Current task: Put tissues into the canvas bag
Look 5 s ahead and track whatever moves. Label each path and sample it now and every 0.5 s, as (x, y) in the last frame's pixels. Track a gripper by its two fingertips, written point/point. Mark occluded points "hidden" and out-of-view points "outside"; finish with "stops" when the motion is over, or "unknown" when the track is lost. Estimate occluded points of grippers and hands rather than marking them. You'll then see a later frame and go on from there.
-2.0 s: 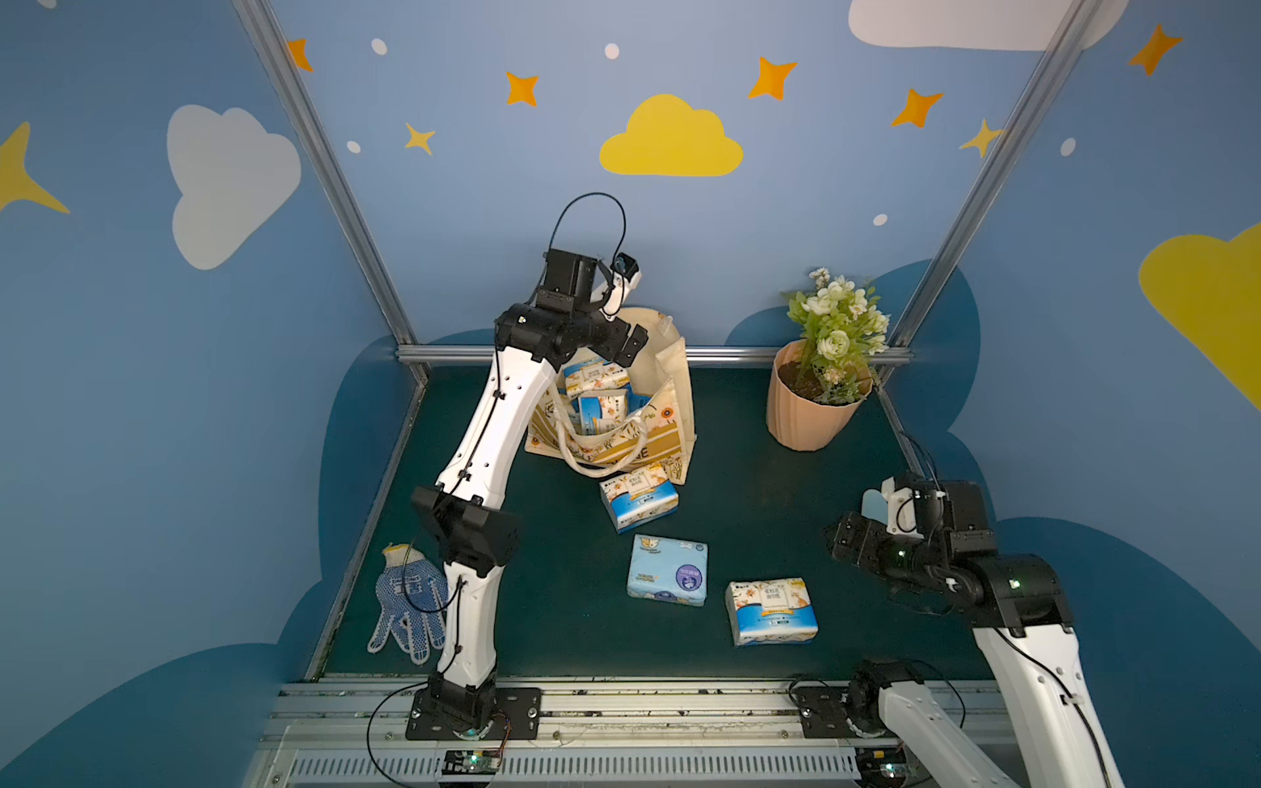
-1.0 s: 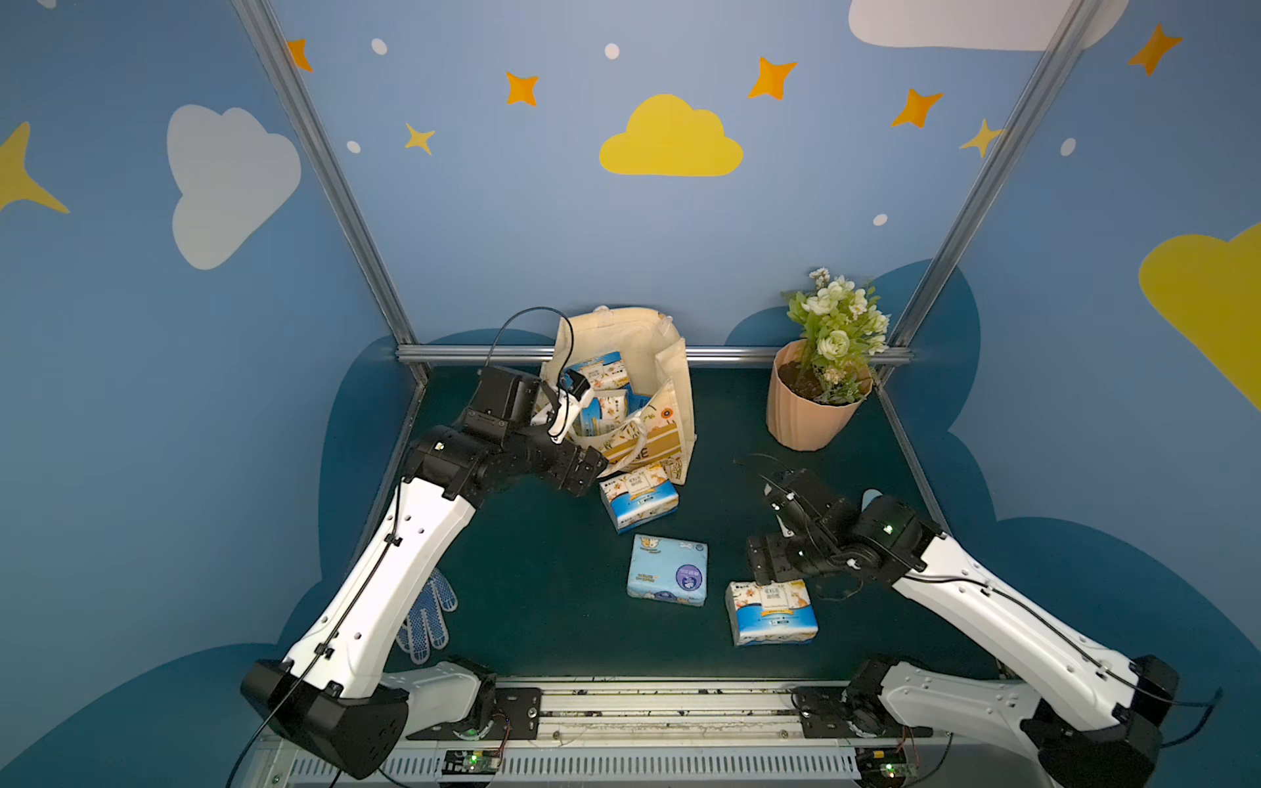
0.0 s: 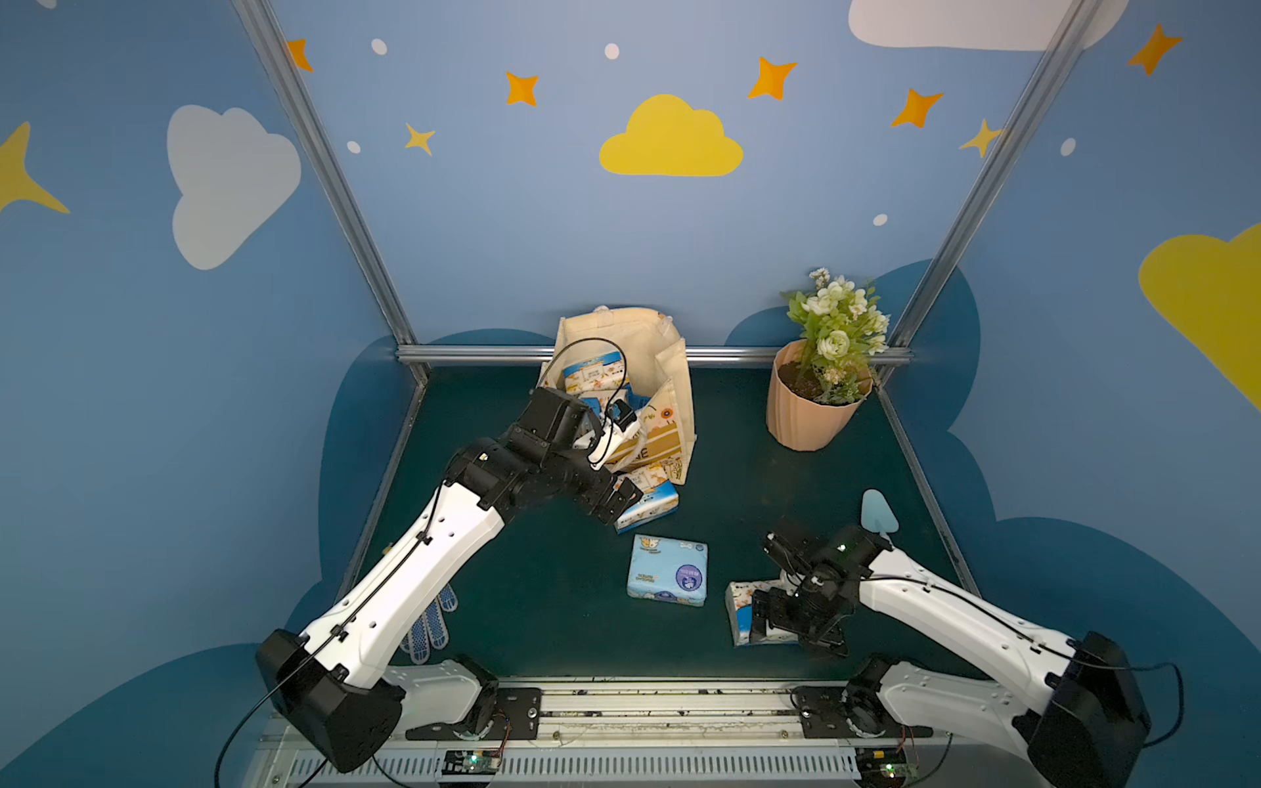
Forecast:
white, orange and blue tissue pack: (768, 611) (768, 599) (761, 575) (753, 571) (754, 571) (761, 571) (759, 544) (750, 492) (741, 440) (703, 382) (654, 347)
robot's left gripper: (600, 458)/(639, 495) (603, 458)/(641, 495) (607, 459)/(644, 497) (608, 458)/(646, 496) (608, 458)/(645, 496) (607, 458)/(644, 497) (605, 459)/(642, 498) (565, 464)/(608, 500) (520, 474)/(569, 496) (516, 469)/(564, 486) (519, 466)/(567, 483)
robot's right gripper: (752, 639)/(807, 657) (749, 601)/(796, 627) (751, 542)/(790, 569) (729, 560)/(776, 569) (728, 566)/(777, 571) (736, 569)/(783, 572) (744, 565)/(783, 569) (743, 525)/(782, 528) (724, 442)/(763, 438) (681, 384)/(718, 376) (630, 343)/(663, 334)

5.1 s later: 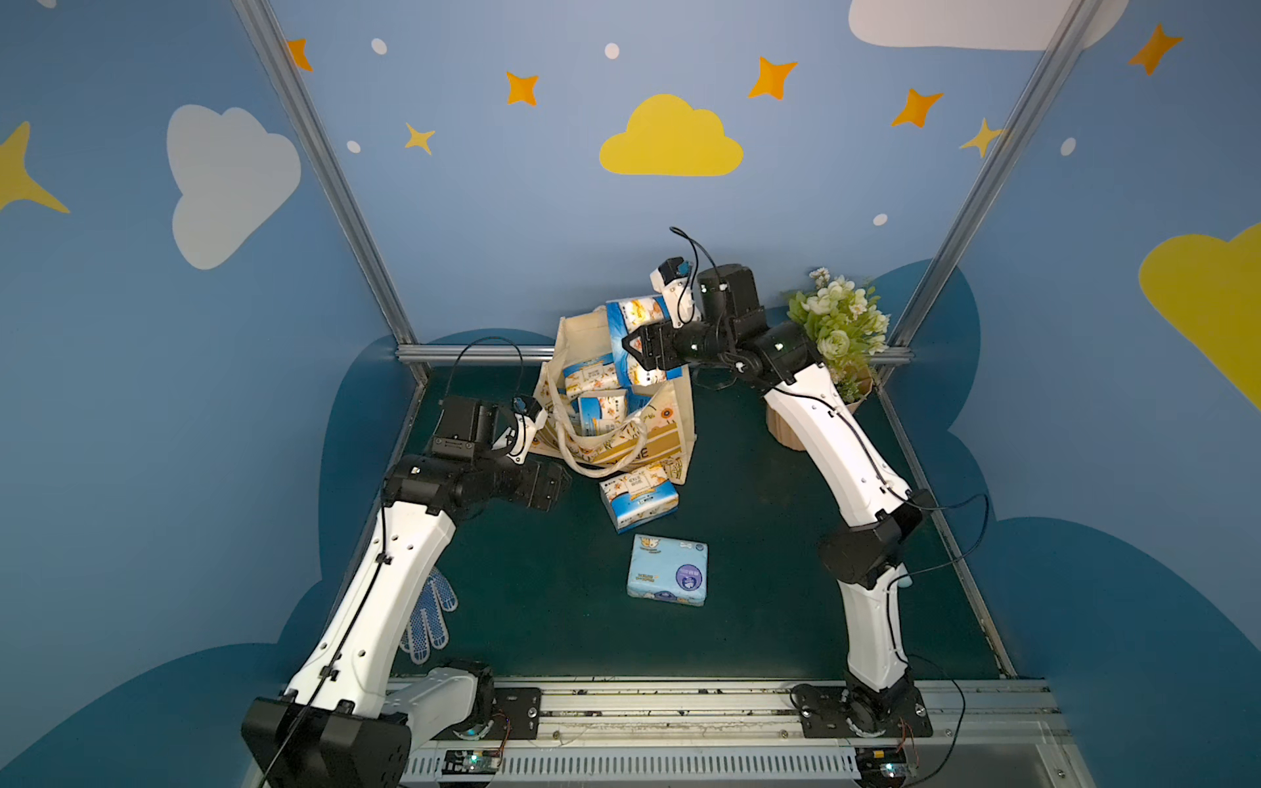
white, orange and blue tissue pack: (644, 341) (623, 341) (619, 352) (637, 357) (642, 364) stops
robot's left gripper: (520, 465)/(568, 482) (520, 465)/(567, 481) (523, 464)/(570, 479) (526, 465)/(572, 481) (526, 464)/(572, 481) (526, 464)/(572, 481) (531, 465)/(576, 491) (592, 485)/(624, 532) (673, 537)/(685, 596) (694, 535)/(696, 590) (684, 529)/(685, 580)
robot's right gripper: (623, 342)/(655, 333) (596, 336)/(627, 328) (600, 348)/(635, 342) (617, 351)/(658, 345) (626, 344)/(669, 337) (607, 349)/(649, 336) (635, 315)/(685, 301) (777, 384)/(834, 390) (846, 483)/(902, 509) (874, 523)/(930, 555) (862, 533)/(919, 563)

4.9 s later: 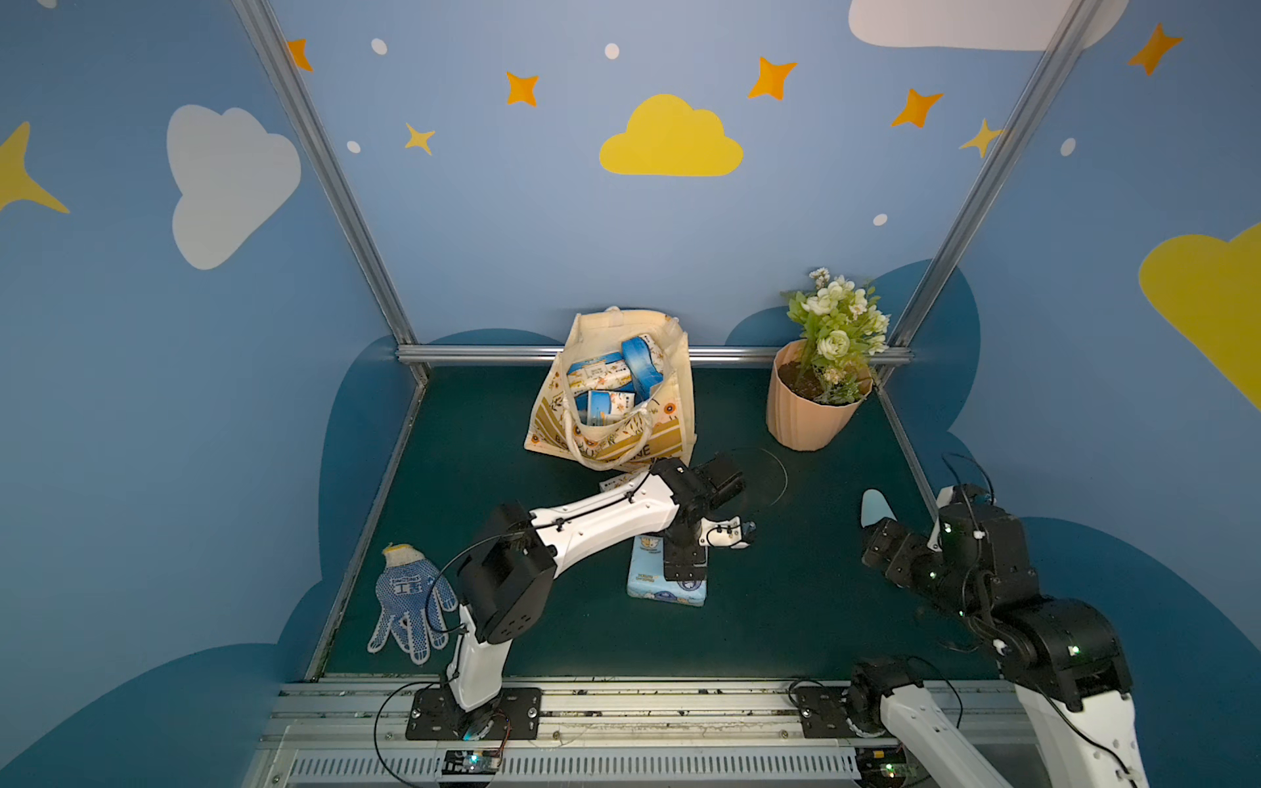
robot's left gripper: (686, 526)/(687, 577) (682, 538)/(683, 587) (684, 541)/(686, 590) (680, 546)/(682, 595) (685, 537)/(688, 589) (681, 544)/(684, 595) (680, 546)/(684, 596) (679, 546)/(683, 596) (685, 524)/(695, 576) (642, 530)/(669, 578) (612, 531)/(650, 565)
robot's right gripper: (865, 531)/(922, 561) (855, 535)/(910, 564) (852, 532)/(907, 560) (852, 534)/(907, 561) (850, 537)/(904, 564) (849, 537)/(904, 564) (849, 537)/(903, 564) (848, 536)/(901, 563) (825, 536)/(873, 560) (779, 544)/(817, 565) (701, 583)/(739, 592)

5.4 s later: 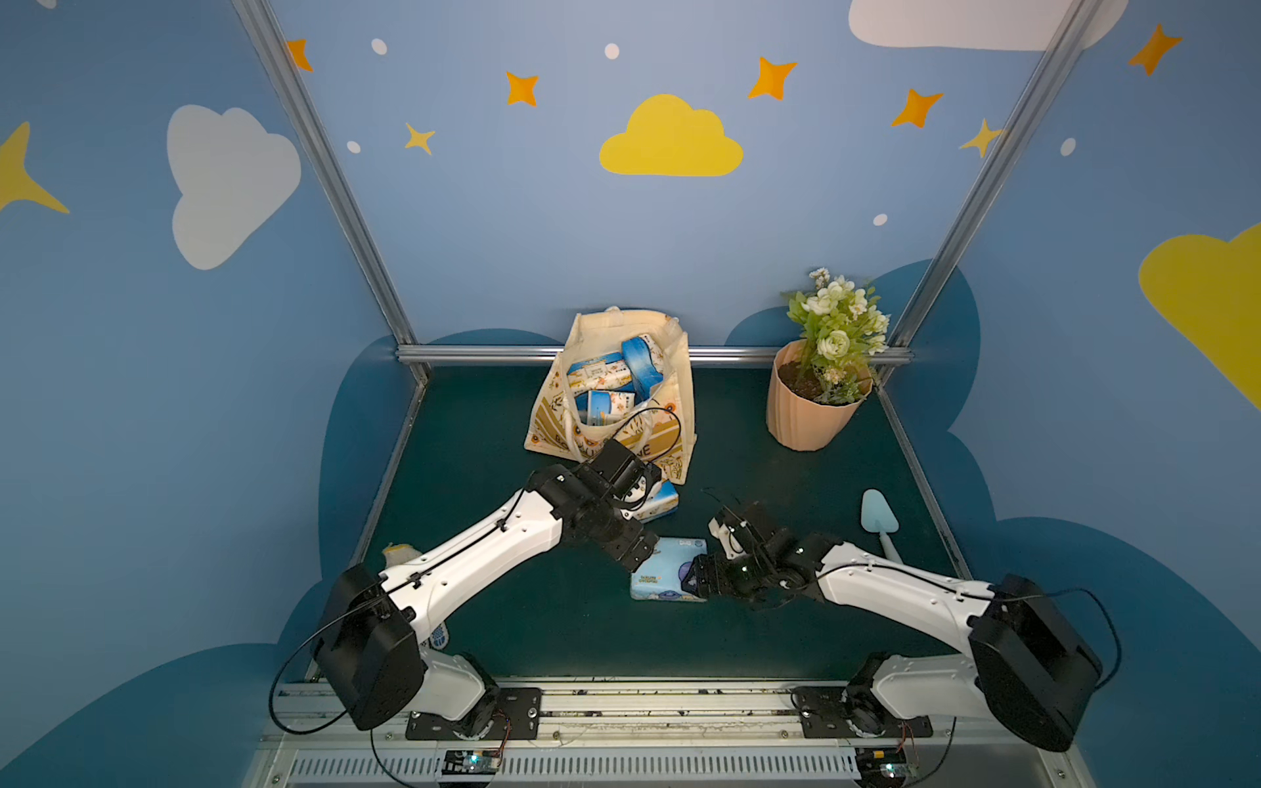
light blue tissue pack with purple logo: (670, 569) (670, 569) (671, 569) (682, 569) (690, 567) (696, 569) (705, 565) (713, 553) (721, 511) (693, 435) (660, 367)
robot's left gripper: (609, 521)/(648, 554) (613, 572)/(649, 601) (630, 573)/(663, 599) (639, 579)/(672, 604) (652, 576)/(683, 600) (658, 579)/(688, 605) (668, 579)/(696, 606) (671, 571)/(697, 601) (643, 527)/(666, 567) (556, 491)/(596, 520) (529, 511)/(574, 530)
robot's right gripper: (683, 586)/(721, 589) (690, 569)/(727, 581) (698, 565)/(728, 586) (691, 563)/(719, 587) (690, 561)/(716, 585) (700, 568)/(719, 587) (701, 563)/(717, 580) (709, 559)/(719, 569) (730, 520)/(741, 527) (712, 446)/(723, 452) (668, 371)/(677, 376)

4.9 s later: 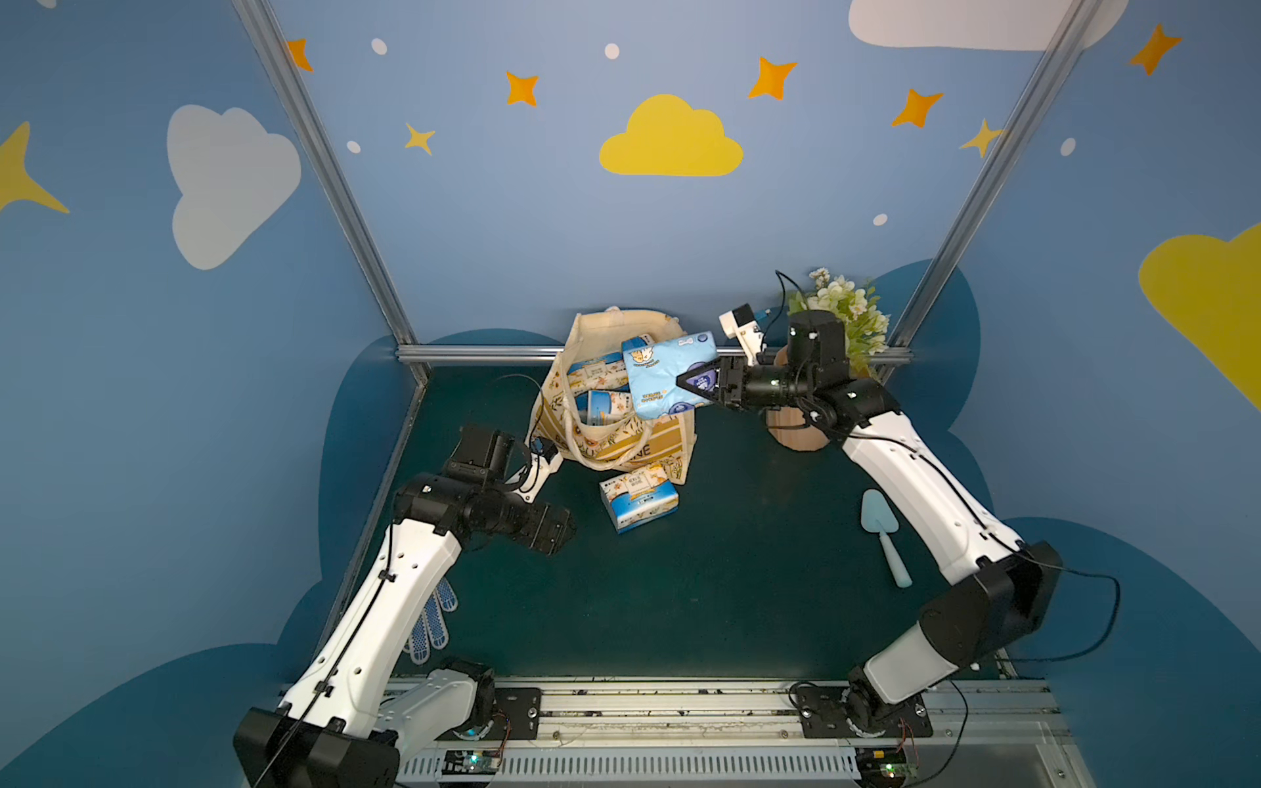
light blue tissue pack with purple logo: (670, 374) (623, 339) (604, 375) (593, 397) stops
white, orange and blue tissue pack: (638, 496) (638, 496) (638, 496) (638, 496) (638, 496) (638, 496) (638, 496) (638, 496) (638, 496) (649, 505) (672, 521)
robot's left gripper: (530, 511)/(575, 531) (530, 506)/(574, 519) (535, 502)/(578, 517) (536, 502)/(579, 517) (545, 506)/(586, 539) (596, 519)/(627, 564) (654, 500)/(675, 545) (646, 474)/(669, 515) (621, 479)/(647, 517) (621, 481)/(650, 518) (673, 512)/(698, 556)
robot's right gripper: (677, 381)/(686, 386) (626, 343)/(637, 347) (601, 372)/(622, 372) (600, 364)/(629, 365) (622, 334)/(655, 333) (694, 310)/(731, 315) (828, 432)/(873, 441) (841, 487)/(889, 498) (846, 496)/(894, 508) (857, 510)/(907, 522) (856, 512)/(907, 524)

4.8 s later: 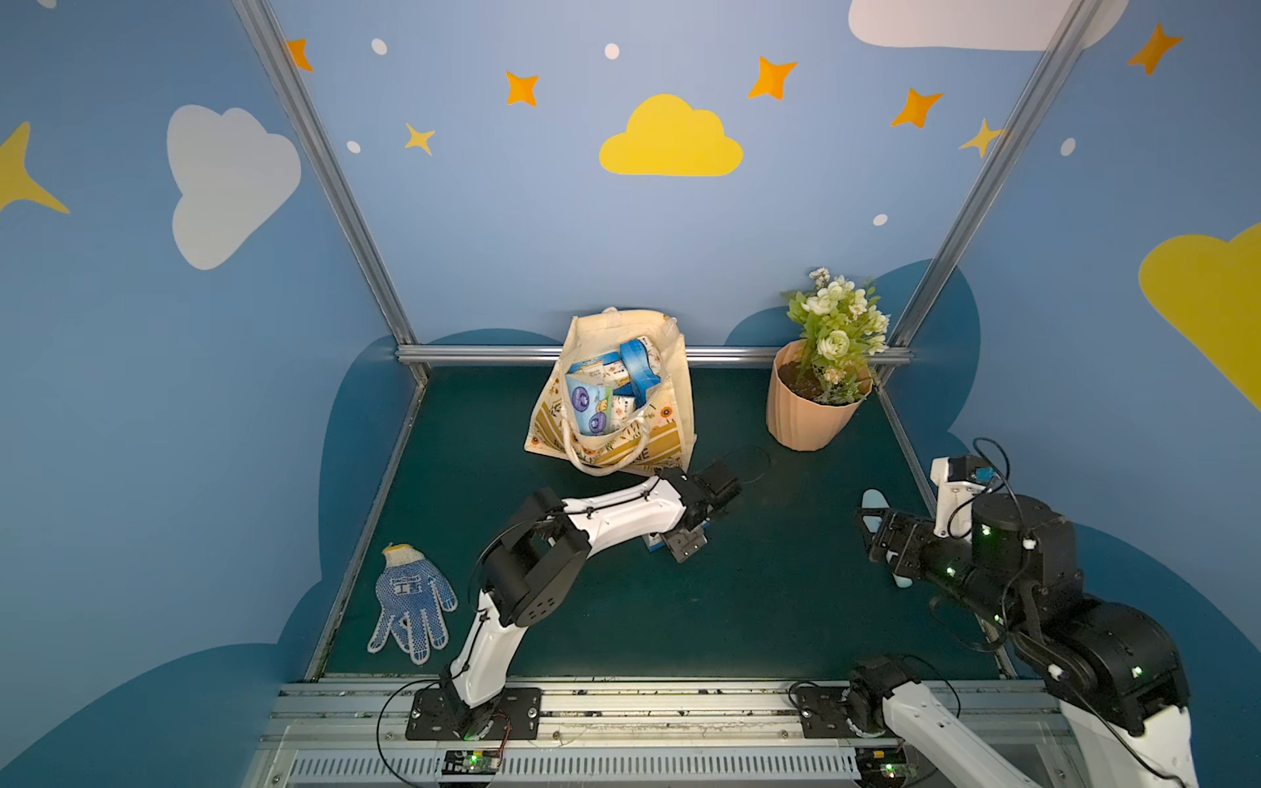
white, orange and blue tissue pack: (666, 518) (681, 526) (694, 532) (694, 533) (697, 526) (712, 496) (728, 467) (727, 418) (674, 335) (628, 333) (634, 351)
robot's left gripper: (652, 501)/(678, 542) (681, 494)/(711, 537) (676, 503)/(703, 544) (679, 511)/(702, 553) (673, 514)/(695, 555) (672, 518)/(691, 552) (697, 462)/(721, 494) (696, 407)/(726, 439) (638, 342)/(677, 366) (600, 332)/(638, 348) (600, 349)/(634, 367)
robot's right gripper: (857, 512)/(907, 524) (851, 515)/(903, 528) (857, 519)/(910, 532) (856, 520)/(909, 533) (852, 523)/(905, 536) (851, 523)/(904, 535) (851, 523)/(903, 536) (844, 531)/(896, 544) stops

